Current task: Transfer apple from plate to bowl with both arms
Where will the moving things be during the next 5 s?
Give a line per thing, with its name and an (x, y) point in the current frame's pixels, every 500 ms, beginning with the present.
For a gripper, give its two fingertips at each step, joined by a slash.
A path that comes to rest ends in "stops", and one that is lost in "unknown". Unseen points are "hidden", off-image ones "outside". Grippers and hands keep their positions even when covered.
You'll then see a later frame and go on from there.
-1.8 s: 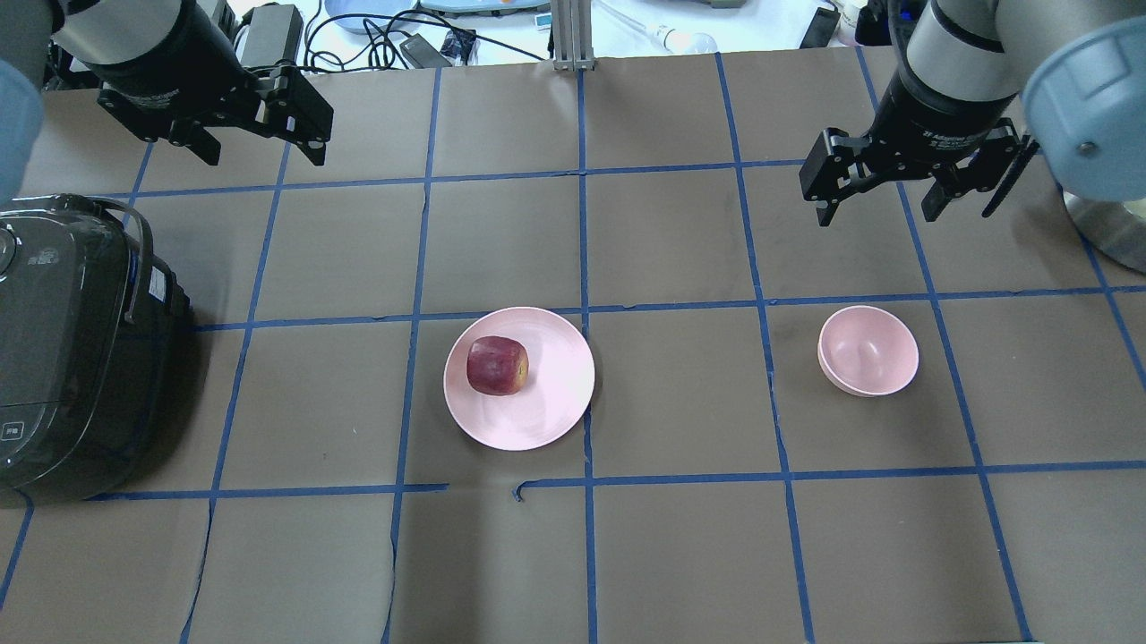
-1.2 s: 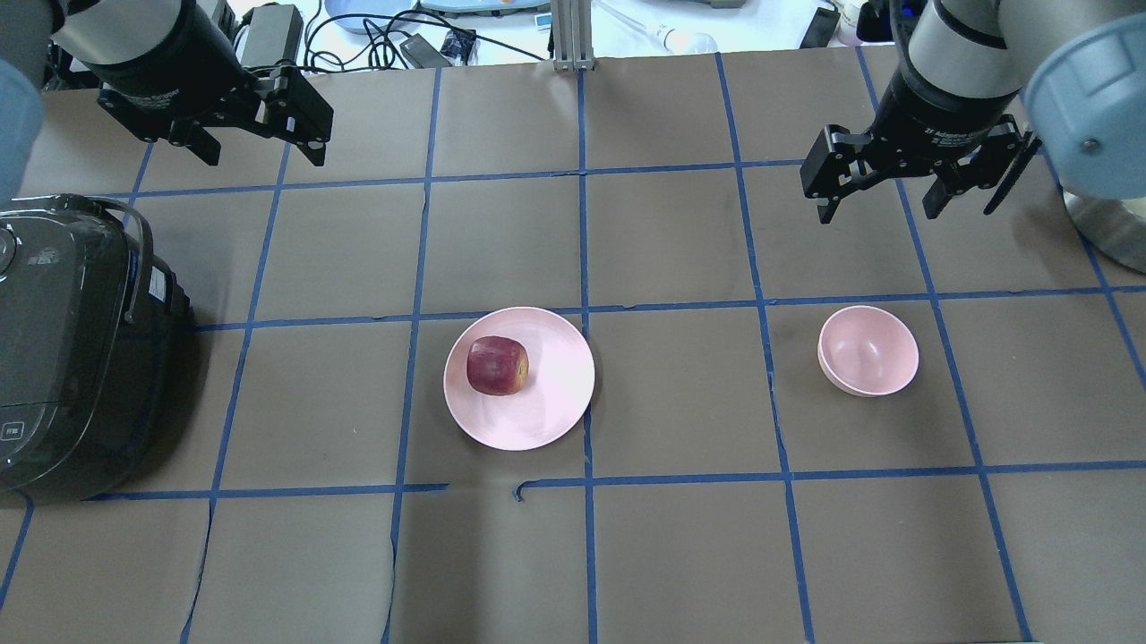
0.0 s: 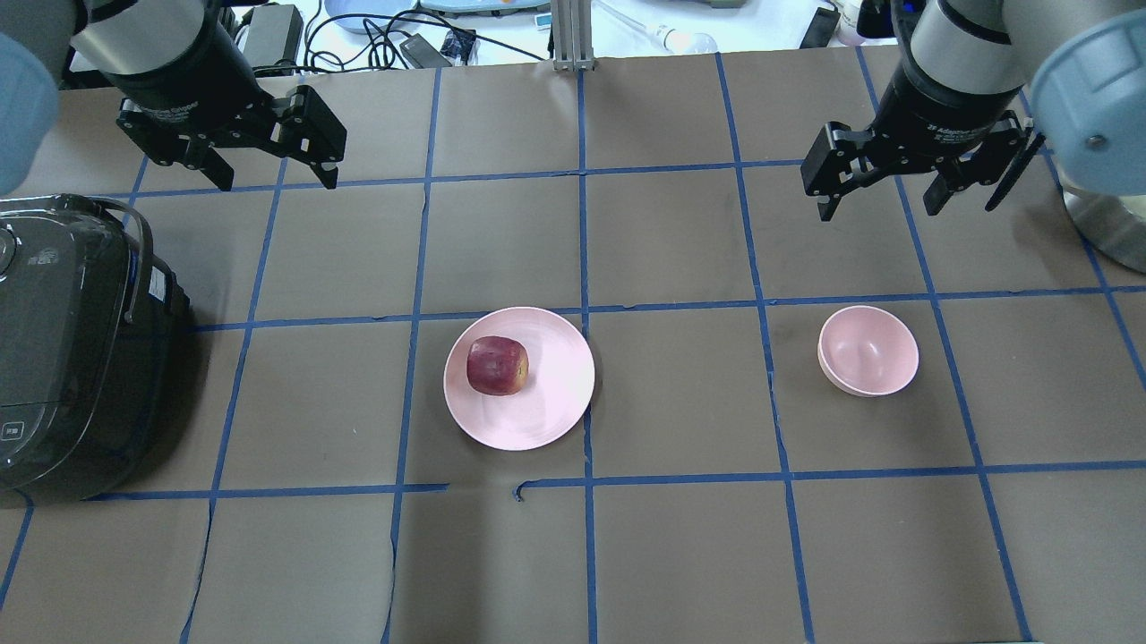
robot's left gripper: (234, 182)/(330, 180) (232, 187)/(328, 184) (233, 196)/(330, 191) (249, 202)/(343, 194) (269, 196)/(363, 190) (270, 190)/(365, 185) (273, 192)/(367, 186) (336, 209)/(424, 206) (417, 272)/(495, 270) (441, 330)/(510, 330) (467, 355)/(529, 357)
robot's right gripper: (827, 211)/(924, 207) (827, 217)/(923, 213) (827, 220)/(923, 215) (828, 218)/(924, 214) (826, 219)/(920, 216) (833, 218)/(926, 216) (840, 214)/(934, 213) (845, 215)/(939, 214) (891, 211)/(984, 215) (914, 212)/(998, 215) (892, 279)/(965, 282)

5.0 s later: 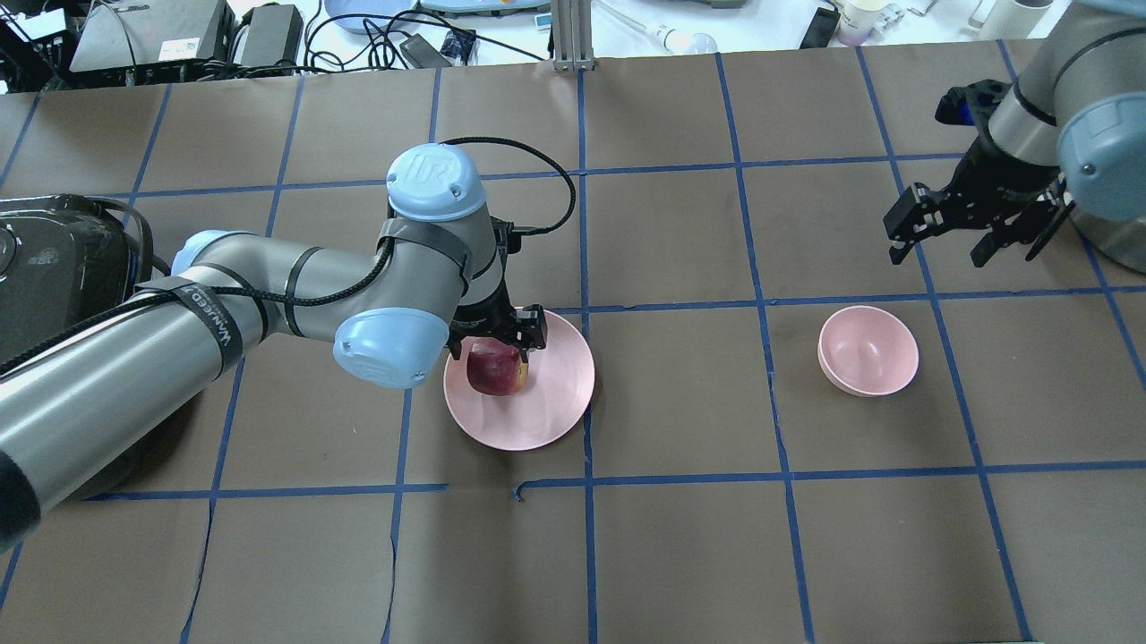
red apple: (498, 365) (500, 365) (495, 336) (484, 289) (450, 245) (438, 233) (432, 234) (430, 237) (440, 241) (503, 252) (600, 283)
small pink bowl: (868, 351) (868, 351) (868, 351) (867, 351) (867, 325) (850, 312) (752, 318) (686, 336) (681, 354) stops
robot's left gripper: (465, 354)/(527, 357) (476, 358)/(531, 362) (480, 338)/(529, 342) (461, 285)/(514, 285) (421, 238)/(477, 233) (399, 226)/(456, 220) (399, 231)/(456, 225) (402, 235)/(458, 229) (409, 239)/(464, 232) (458, 253)/(513, 240) (595, 290)/(643, 264)
robot's right gripper: (894, 272)/(968, 275) (874, 331)/(941, 335) (867, 347)/(928, 351) (889, 353)/(913, 354) (911, 331)/(914, 331) (838, 310)/(841, 310) (741, 327)/(745, 327) (721, 357)/(724, 357) (717, 349)/(743, 351) (749, 268)/(822, 273) (850, 203)/(936, 208)

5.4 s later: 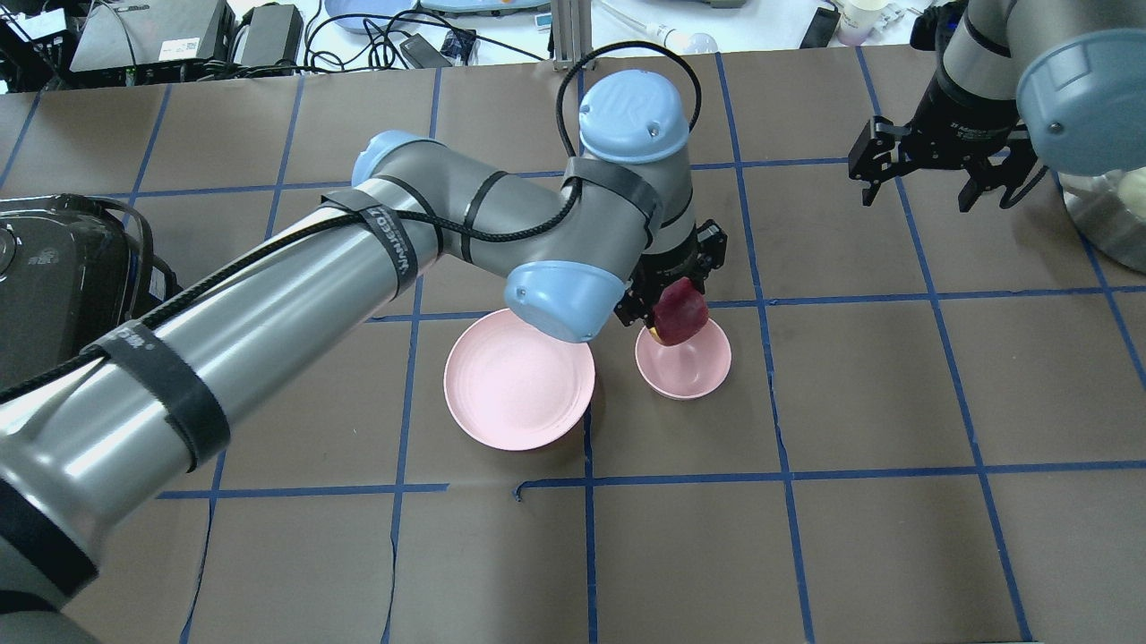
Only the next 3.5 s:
red apple: (679, 311) (690, 350) (690, 359) stops
robot's left gripper: (654, 326)/(699, 297) (663, 357)/(706, 330) (657, 368)/(706, 340) (624, 332)/(693, 304) (513, 277)/(597, 262) (359, 237)/(455, 235) (306, 220)/(405, 220) (304, 216)/(403, 214)
robot's right gripper: (872, 197)/(961, 203) (873, 198)/(962, 204) (874, 195)/(962, 201) (875, 189)/(964, 196) (863, 181)/(954, 188) (796, 183)/(887, 191) (781, 195)/(873, 204) (783, 196)/(875, 205)

